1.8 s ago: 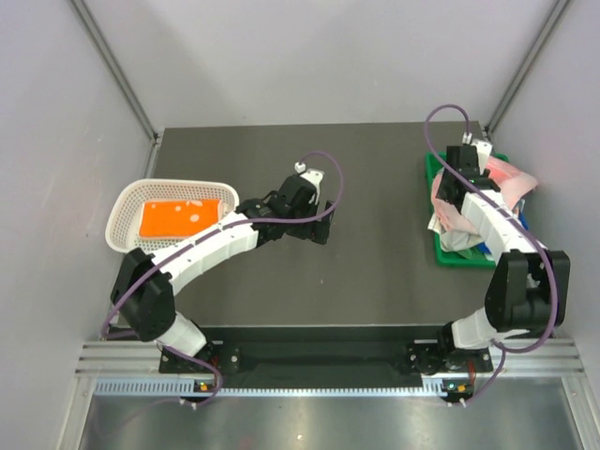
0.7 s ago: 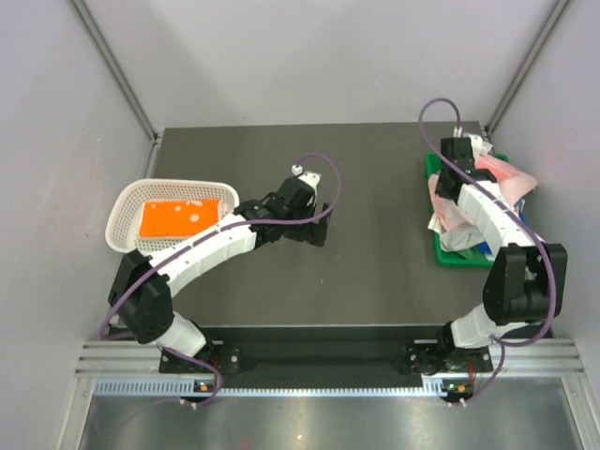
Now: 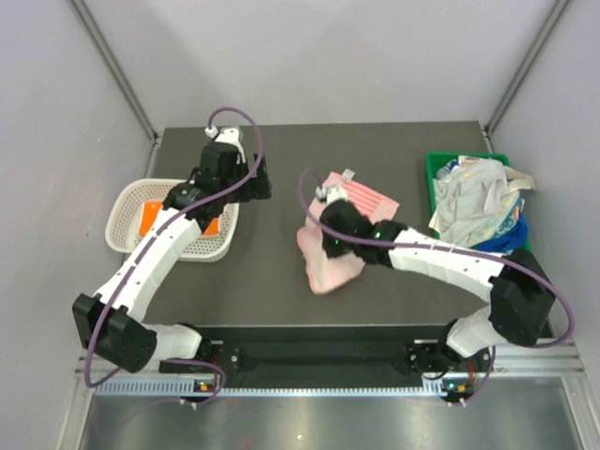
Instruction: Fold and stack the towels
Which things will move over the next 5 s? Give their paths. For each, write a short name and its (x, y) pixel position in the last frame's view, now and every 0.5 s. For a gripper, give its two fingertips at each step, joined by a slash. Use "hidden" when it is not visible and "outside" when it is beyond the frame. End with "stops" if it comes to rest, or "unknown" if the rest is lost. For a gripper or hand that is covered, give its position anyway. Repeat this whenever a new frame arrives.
pink rabbit towel: (341, 230) (339, 251) (338, 262) (338, 262) (338, 262) (338, 261) (337, 258) (334, 249) (329, 236) (331, 224) (331, 203)
robot's left gripper: (237, 190)/(270, 186) (274, 219)/(303, 217) (296, 206)/(321, 205) (304, 198)/(322, 199) (315, 196)/(328, 198) (320, 197)/(321, 197) (315, 199)/(315, 199) (299, 180)/(299, 180) (279, 195)/(279, 195) (279, 161)/(279, 161) (290, 139)/(290, 139)
robot's right gripper: (324, 245)/(324, 245) (316, 292)/(317, 292) (341, 263)/(351, 260) (396, 222)/(405, 224) (389, 219)/(401, 222) (383, 216)/(391, 218) (383, 211)/(384, 211) (384, 173)/(384, 173) (389, 181)/(389, 181) (389, 145)/(389, 145) (372, 129)/(372, 129)

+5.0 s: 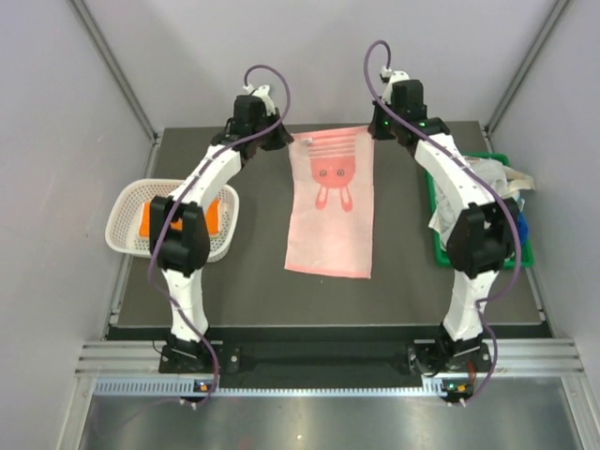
pink rabbit towel: (331, 202) (330, 219) (330, 229) (330, 232) (330, 234) (330, 235) (330, 237) stops
robot's left gripper: (290, 139)/(290, 139) (292, 162)/(292, 162) (292, 211)/(292, 211) (294, 219)/(294, 219) (295, 232)/(295, 232) (293, 240)/(293, 240) (293, 244)/(293, 244) (292, 246)/(292, 246) (291, 256)/(292, 255) (283, 253)/(290, 252) (288, 241)/(296, 241)
robot's right gripper: (372, 129)/(372, 129) (370, 156)/(370, 156) (369, 214)/(369, 214) (369, 218)/(369, 218) (370, 232)/(370, 232) (372, 242)/(372, 242) (373, 248)/(373, 248) (372, 253)/(373, 253) (371, 262)/(372, 262) (375, 260)/(382, 261) (371, 252)/(379, 253)

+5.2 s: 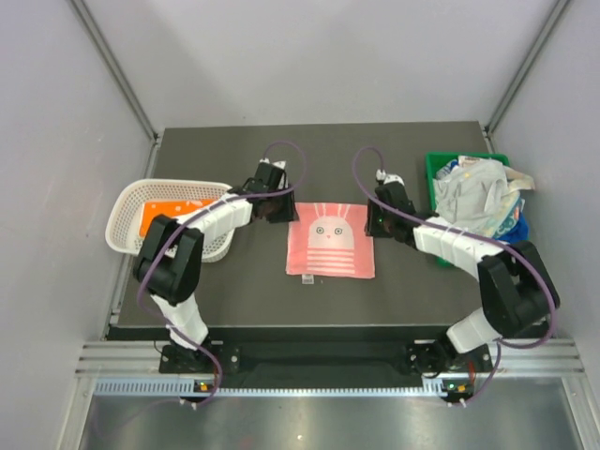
robot's left gripper: (289, 220)/(297, 219) (282, 204)/(290, 202) (282, 201)/(292, 200) (284, 201)/(297, 199) (290, 202)/(303, 199) (285, 203)/(301, 200) (269, 201)/(288, 197) (263, 215)/(281, 211) (268, 217)/(285, 213) (275, 216)/(291, 212) (282, 213)/(296, 209)
robot's right gripper: (367, 228)/(375, 229) (369, 209)/(376, 209) (368, 203)/(374, 204) (366, 202)/(372, 202) (366, 201)/(374, 202) (365, 200)/(373, 200) (359, 195)/(365, 195) (357, 194)/(363, 194) (357, 193)/(362, 194) (358, 196)/(364, 196) (367, 206)/(377, 207)

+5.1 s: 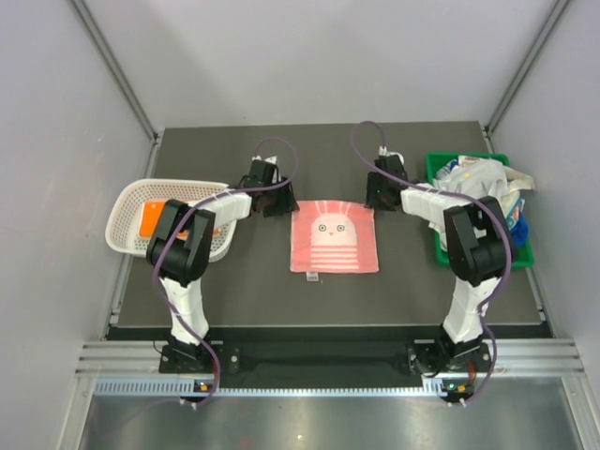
robot's left gripper: (283, 212)/(298, 209) (287, 209)/(300, 206) (289, 207)/(301, 205) (291, 206)/(300, 204) (293, 204)/(299, 203) (297, 202)/(297, 202) (297, 192)/(297, 192) (295, 205)/(296, 205) (296, 220)/(296, 220) (296, 232)/(296, 232) (296, 241)/(296, 241)
robot's right gripper: (368, 204)/(380, 205) (372, 199)/(384, 201) (369, 212)/(379, 213) (367, 207)/(377, 208) (363, 203)/(374, 203) (364, 201)/(365, 201) (369, 192)/(369, 192) (374, 206)/(374, 206) (377, 218)/(377, 218) (378, 232)/(378, 232) (379, 240)/(379, 240)

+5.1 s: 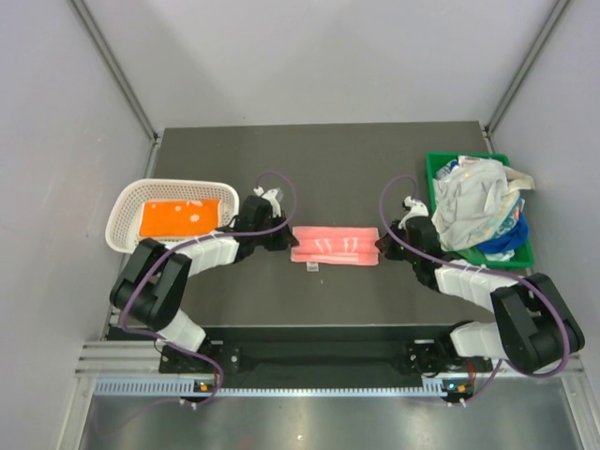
robot's left gripper: (296, 243)/(297, 243) (288, 242)/(294, 241) (299, 225)/(305, 225) (290, 242)/(299, 241) (288, 238)/(298, 237) (297, 237)/(297, 237) (296, 226)/(296, 226) (278, 234)/(304, 230) (276, 238)/(300, 229) (293, 242)/(311, 237) (300, 241)/(300, 241)
robot's right gripper: (378, 242)/(379, 242) (380, 240)/(387, 241) (373, 232)/(380, 232) (368, 241)/(378, 241) (366, 237)/(376, 238) (369, 238)/(371, 238) (369, 236)/(373, 237) (370, 229)/(380, 230) (358, 238)/(367, 238) (355, 242)/(363, 242) (352, 243)/(360, 243)

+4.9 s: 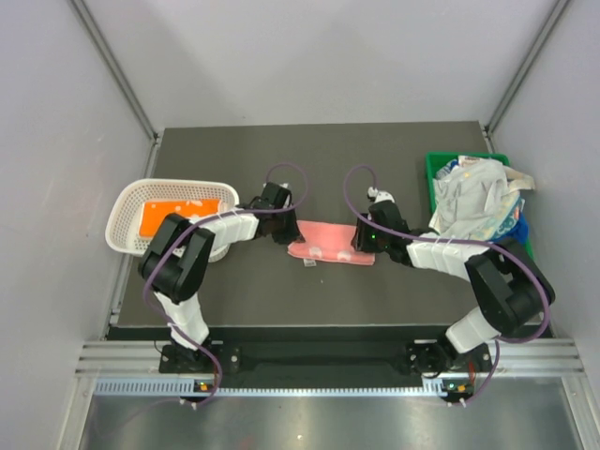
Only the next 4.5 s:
pink rabbit towel: (332, 243) (298, 235) (259, 227) (225, 216) (201, 205) (186, 206) (178, 213) stops
folded orange towel: (180, 218) (180, 218) (180, 218) (173, 218) (169, 218) stops
robot's left gripper: (302, 242)/(302, 242) (275, 235)/(275, 235) (236, 215)/(236, 215) (188, 212)/(188, 212) (164, 202)/(164, 202) (147, 217)/(147, 217) (130, 215)/(158, 205) (194, 195)/(225, 183) (245, 236)/(278, 233) (259, 250)/(291, 250)
robot's right gripper: (353, 242)/(361, 243) (349, 230)/(357, 230) (346, 232)/(353, 232) (342, 238)/(349, 238) (341, 240)/(348, 240) (341, 243)/(348, 242) (341, 243)/(348, 242) (344, 237)/(351, 237) (375, 209)/(387, 210) (451, 199)/(463, 204)

